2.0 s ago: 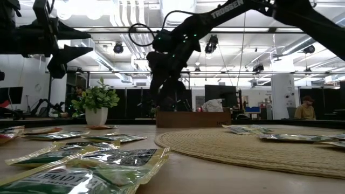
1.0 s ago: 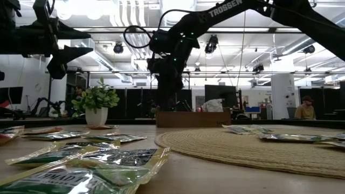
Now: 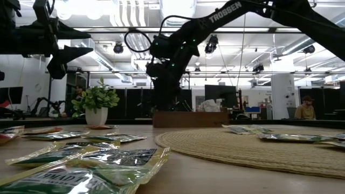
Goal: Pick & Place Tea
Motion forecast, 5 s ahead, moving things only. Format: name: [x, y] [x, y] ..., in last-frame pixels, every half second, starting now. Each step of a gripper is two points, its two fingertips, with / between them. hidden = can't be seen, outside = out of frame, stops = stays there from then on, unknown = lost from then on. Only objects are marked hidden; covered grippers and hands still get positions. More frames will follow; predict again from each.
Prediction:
brown wooden tea box: [191, 119] [187, 119] [187, 119] [187, 119] [187, 119] [187, 119] [187, 119] [185, 119] stops
robot's right gripper: [153, 106]/[158, 109] [148, 102]/[155, 106] [172, 92]/[180, 93] [201, 95]/[210, 94] [214, 94]/[222, 94] [212, 101]/[221, 101] [217, 107]/[227, 107] [217, 108]/[223, 109] [223, 108]/[224, 108] [223, 108]/[224, 108] [220, 108]/[220, 108]

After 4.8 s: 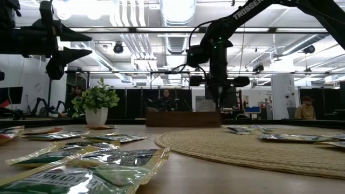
green and gold tea packet: [247, 129] [247, 129] [247, 129] [247, 129] [247, 129] [247, 129] [247, 129] [249, 130] [244, 126] [210, 109] [177, 98]
robot's right gripper: [219, 108]/[219, 108] [221, 108]/[221, 108] [219, 108]/[224, 107] [220, 90]/[228, 90] [217, 72]/[210, 77] [223, 95]/[214, 99] [228, 113]/[220, 117] [232, 123]/[224, 126] [238, 124]/[238, 125] [191, 93]/[191, 93] [176, 83]/[176, 83]

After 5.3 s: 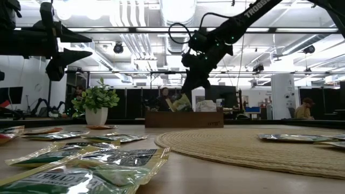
green and gold tea packet: [179, 105] [182, 112] [182, 113] [182, 112] [181, 110] [182, 114] stops
robot's right gripper: [181, 93]/[181, 93] [185, 103]/[185, 103] [184, 102]/[184, 102] [183, 101]/[183, 101] [183, 101]/[183, 101] [185, 103]/[186, 104] [190, 98]/[192, 99] [203, 81]/[203, 87] [246, 74]/[237, 87] [244, 80]/[227, 93] [260, 96]/[239, 108]

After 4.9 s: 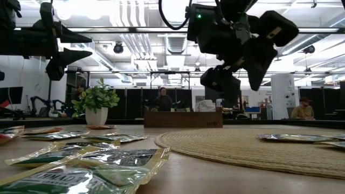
green and gold tea packet: [296, 138] [299, 138] [299, 138] [267, 132] [224, 124] [188, 115] [180, 102] [184, 102] [183, 105] [182, 108] [182, 111]
green and gold tea packet: [339, 144] [340, 144] [338, 144] [335, 144] [331, 144] stops
robot's right gripper: [255, 90]/[236, 103] [277, 124]/[254, 134] [268, 137]/[256, 140] [255, 138]/[255, 138] [216, 113]/[216, 113] [188, 100]/[188, 100] [185, 90]/[185, 90] [184, 87]/[184, 87] [186, 91]/[186, 91] [186, 99]/[186, 99] [186, 101]/[186, 101]

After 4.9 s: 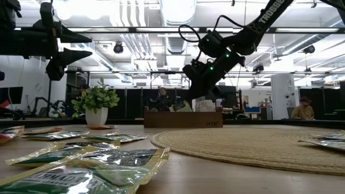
robot's right gripper: [186, 101]/[186, 101] [186, 99]/[186, 99] [190, 104]/[192, 105] [182, 94]/[187, 96] [209, 86]/[209, 89] [244, 67]/[237, 74] [266, 74]/[259, 84] [333, 80]/[311, 99] outside/[344, 120] outside outside

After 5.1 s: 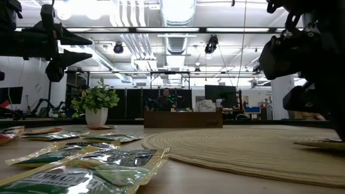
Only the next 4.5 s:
green and gold tea packet: [329, 145] [329, 138] [277, 122] [244, 107] [210, 93] [186, 90] [183, 105] [182, 114] stops
robot's right gripper: outside [341, 137]/[341, 137] [280, 103]/[280, 103] [240, 100]/[240, 100] [211, 79]/[211, 79] [193, 80]/[193, 80] [190, 95]/[190, 95] [189, 109]/[189, 109] [189, 100]/[190, 100] [207, 92]/[206, 93]

